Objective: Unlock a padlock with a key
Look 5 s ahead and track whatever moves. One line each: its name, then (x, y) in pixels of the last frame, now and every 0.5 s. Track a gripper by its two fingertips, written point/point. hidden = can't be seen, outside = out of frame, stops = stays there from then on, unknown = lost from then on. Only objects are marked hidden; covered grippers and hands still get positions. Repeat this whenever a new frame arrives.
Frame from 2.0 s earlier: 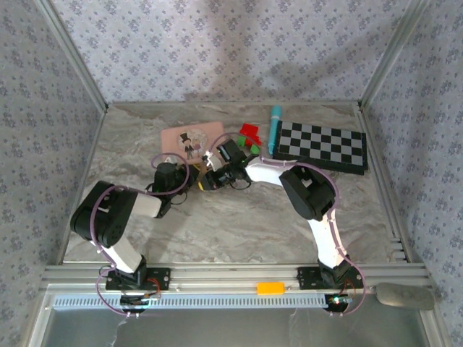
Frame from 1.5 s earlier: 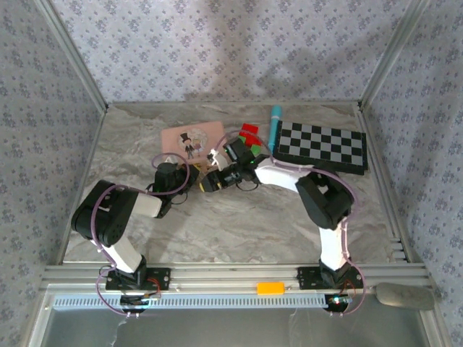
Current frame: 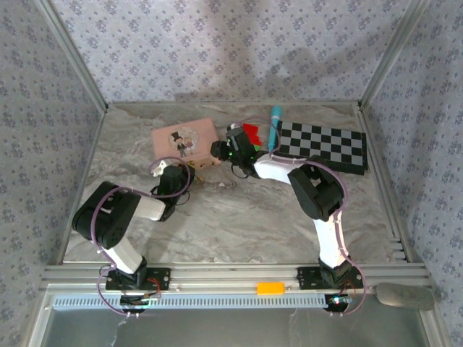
pink box with cartoon couple: (187, 145) (184, 146) (182, 147) (171, 150) (183, 147) (185, 148) stops
brass padlock: (197, 178) (195, 175) (190, 174) (181, 180) (192, 179) (192, 180) (195, 181) (196, 181) (197, 181) hidden hidden
small metal key: (203, 184) (202, 181) (198, 180) (186, 185) (197, 186) (197, 188) (201, 188) (202, 187) (203, 187) hidden hidden
robot's left gripper: (189, 164)/(189, 164) (183, 164)/(183, 163) (178, 165)/(178, 165) (168, 168)/(168, 168) (186, 164)/(186, 164) (186, 167)/(186, 167) (181, 178)/(185, 175) (180, 180)/(186, 174) (149, 178)/(159, 164) (134, 179)/(144, 163) (135, 185)/(145, 168)
robot's right gripper: (214, 146)/(222, 148) (214, 147)/(220, 149) (211, 149)/(217, 150) (212, 153)/(220, 155) (221, 154)/(233, 157) (215, 142)/(228, 143) (208, 146)/(220, 146) (208, 147)/(220, 147) (207, 165)/(223, 160) (195, 184)/(212, 180) (194, 183)/(207, 181)

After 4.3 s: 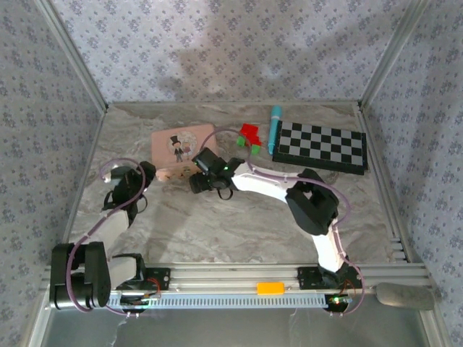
robot's left gripper: (135, 179)/(146, 163) (134, 182)/(145, 166) (135, 185)/(145, 168) (134, 186)/(144, 169) (134, 184)/(144, 168) (135, 185)/(145, 168) (126, 172)/(136, 154) (139, 163)/(149, 148) (151, 161)/(162, 147) (156, 161)/(166, 147) (152, 156)/(162, 145)
robot's right gripper: (196, 183)/(214, 178) (192, 184)/(208, 181) (196, 182)/(205, 181) (198, 180)/(202, 179) (195, 177)/(209, 172) (193, 174)/(206, 170) (195, 173)/(204, 170) (193, 170)/(198, 168) (190, 169)/(195, 167) (193, 167)/(197, 166) (194, 166)/(198, 164)

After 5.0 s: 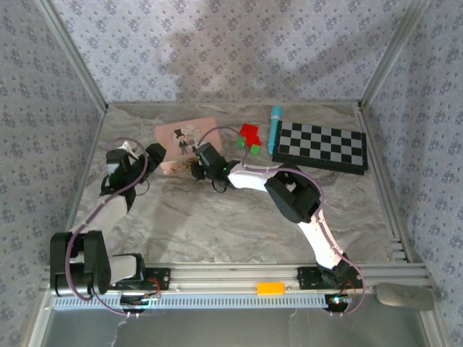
robot's left gripper: (152, 156)/(162, 144) (167, 178)/(179, 168) (167, 172)/(178, 162) (147, 172)/(159, 159) (143, 175)/(155, 161) (129, 167)/(140, 150) (146, 153)/(158, 140) (155, 150)/(167, 139) (154, 152)/(166, 140) (145, 150)/(158, 137) (160, 167)/(174, 155)
robot's right gripper: (194, 166)/(198, 165) (195, 168)/(200, 166) (196, 170)/(207, 168) (195, 169)/(208, 167) (197, 171)/(209, 168) (196, 166)/(202, 165) (195, 164)/(200, 163) (191, 165)/(196, 163) (191, 167)/(199, 166) (203, 160)/(216, 158) (213, 131)/(228, 130)

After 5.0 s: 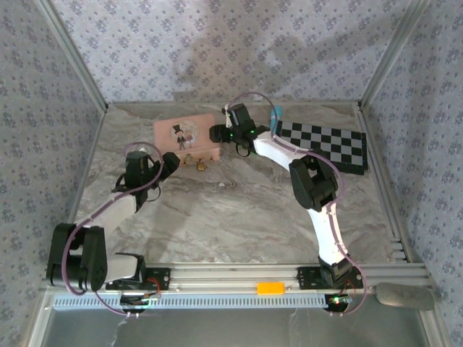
pink box with cartoon couple: (187, 140) (183, 140) (185, 138) (187, 135) (190, 132) (193, 129) stops
brass padlock: (201, 165) (198, 165) (195, 164) (193, 164) (191, 162) (190, 160) hidden hidden hidden hidden hidden
small metal key: (202, 172) (200, 172) (198, 171) (196, 169) (195, 167) (194, 165) hidden hidden hidden hidden hidden
robot's left gripper: (160, 167)/(174, 155) (162, 165)/(176, 153) (162, 153)/(175, 143) (179, 163)/(190, 155) (183, 151)/(194, 143) (179, 156)/(191, 149) (180, 158)/(195, 154) (181, 159)/(192, 158) (178, 158)/(190, 157) (180, 156)/(183, 156) (179, 156)/(182, 155)
robot's right gripper: (213, 132)/(228, 130) (203, 141)/(215, 139) (205, 146)/(217, 146) (205, 146)/(217, 146) (209, 141)/(219, 142) stops

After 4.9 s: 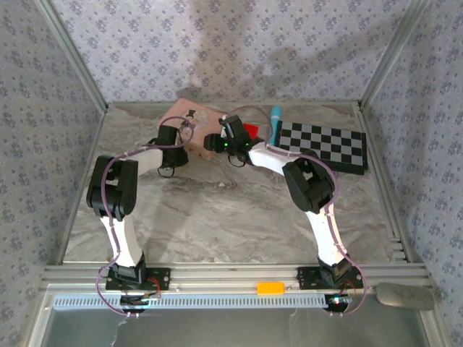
pink box with cartoon couple: (192, 129) (186, 128) (187, 134) (180, 148) stops
robot's left gripper: (179, 156)/(182, 155) (177, 155)/(181, 153) (183, 162)/(186, 160) (173, 180)/(177, 178) (169, 182)/(180, 171) (159, 178)/(172, 169) (160, 175)/(173, 169) (170, 171)/(183, 168) (177, 175)/(191, 173) (176, 172)/(189, 173) (181, 172)/(188, 173)
robot's right gripper: (207, 140)/(217, 141) (206, 141)/(216, 142) (210, 142)/(220, 143) (209, 158)/(220, 158) (200, 135)/(213, 132) (201, 135)/(214, 131) (199, 135)/(211, 131) (203, 140)/(215, 137) stops

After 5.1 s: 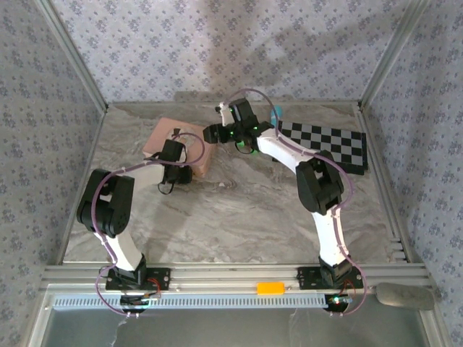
brass padlock: hidden hidden hidden (170, 166) (166, 162) (181, 176) (209, 202) (222, 209) stops
small metal key: hidden hidden hidden hidden hidden hidden (217, 214) (226, 216) stops
robot's left gripper: (182, 172)/(187, 173) (181, 174)/(186, 173) (175, 172)/(178, 171) (173, 167)/(175, 166) (162, 162)/(163, 161) (159, 157)/(161, 157) (207, 195)/(208, 195) (225, 204)/(227, 205) (209, 194)/(223, 197) (121, 162)/(144, 152) (113, 174)/(135, 168)
robot's right gripper: (204, 134)/(216, 131) (205, 141)/(218, 141) (208, 142)/(219, 142) (208, 141)/(218, 142) (208, 141)/(218, 141) (210, 140)/(225, 140) (228, 151)/(251, 148) (255, 163)/(279, 162) (276, 158)/(300, 160) (310, 161)/(335, 165) (311, 169)/(336, 171)

